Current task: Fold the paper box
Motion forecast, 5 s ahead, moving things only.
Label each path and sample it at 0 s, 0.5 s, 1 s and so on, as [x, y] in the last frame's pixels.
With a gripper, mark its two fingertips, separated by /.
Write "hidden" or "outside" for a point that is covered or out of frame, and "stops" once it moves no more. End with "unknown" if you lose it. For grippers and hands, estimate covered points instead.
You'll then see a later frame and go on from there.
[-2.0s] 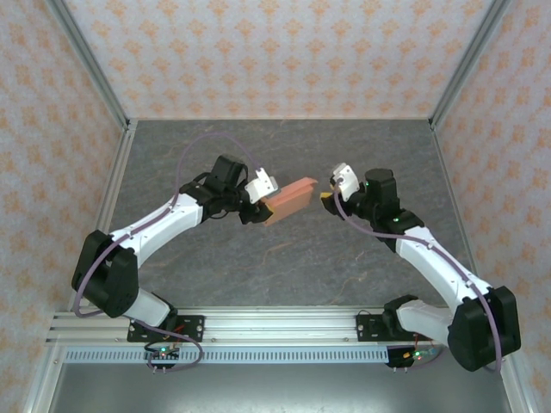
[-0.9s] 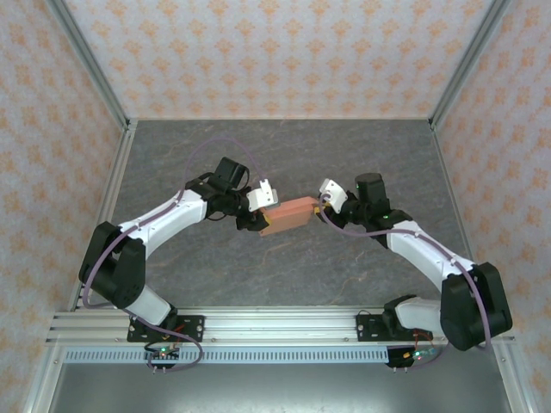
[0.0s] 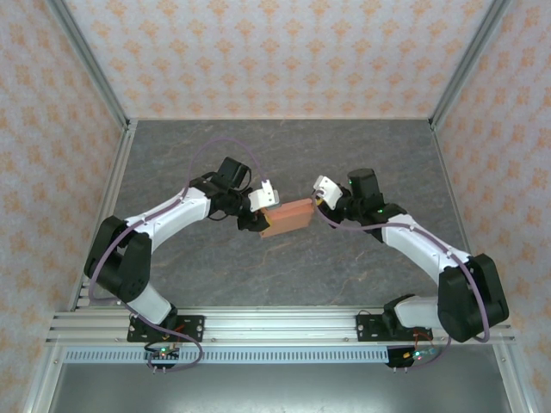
robot's right gripper: [315, 203]/[315, 203] [315, 199]/[315, 199] [313, 193]/[313, 193] [314, 191]/[314, 191] [312, 192]/[313, 192] [313, 191]/[313, 191] [313, 190]/[313, 190] [313, 190]/[313, 190] [315, 191]/[315, 191] stops

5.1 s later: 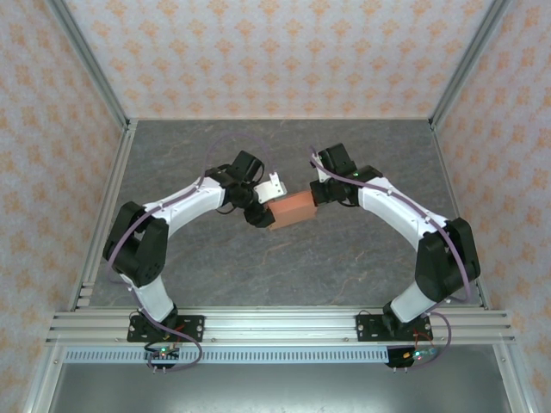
robot's left gripper: [265, 203]/[272, 219] [258, 198]/[268, 213] [261, 208]/[269, 214] [262, 204]/[267, 208] [265, 204]/[267, 205] [266, 204]/[266, 204] [266, 203]/[266, 203] [267, 199]/[267, 199] [265, 200]/[265, 200] [266, 202]/[266, 202] [265, 204]/[268, 205]

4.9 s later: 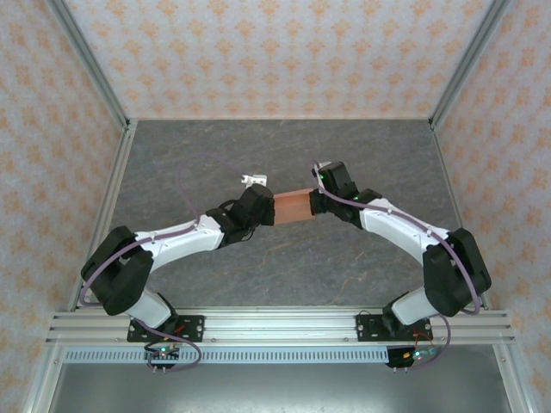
robot's left gripper: [266, 203]/[267, 203] [259, 208]/[268, 209] [257, 211]/[272, 214] [252, 198]/[268, 195] [260, 201]/[274, 197] [262, 202]/[273, 198] [264, 203]/[274, 200] [265, 204]/[274, 201] [263, 204]/[273, 201] [258, 205]/[271, 202] [261, 206]/[268, 204]

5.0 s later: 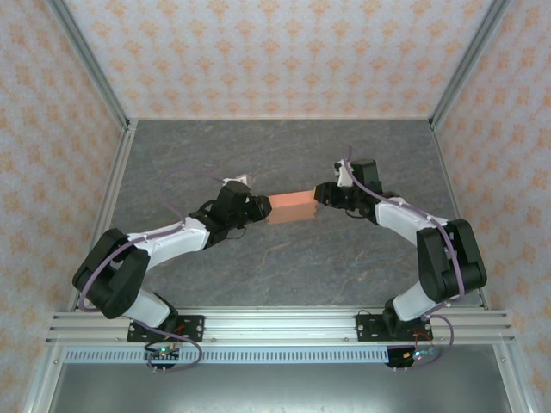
salmon pink paper box: [291, 207] [293, 211] [288, 217] [288, 220] [288, 217] [286, 197] [287, 186] stops
robot's left gripper: [261, 206]/[269, 204] [264, 211]/[272, 208] [263, 229]/[272, 228] [250, 224]/[265, 222] [260, 222]/[273, 219] [262, 193]/[274, 190] [254, 181]/[268, 177] [192, 176]/[217, 172] [136, 202]/[168, 188] [157, 202]/[188, 196] [163, 195]/[193, 191]
robot's right gripper: [314, 194]/[318, 195] [316, 202]/[321, 203] [312, 222]/[316, 223] [315, 221]/[325, 223] [303, 212]/[313, 215] [301, 181]/[310, 184] [309, 177]/[320, 180] [363, 160]/[391, 165] [394, 185]/[425, 198] [376, 191]/[406, 199] [374, 190]/[403, 197]

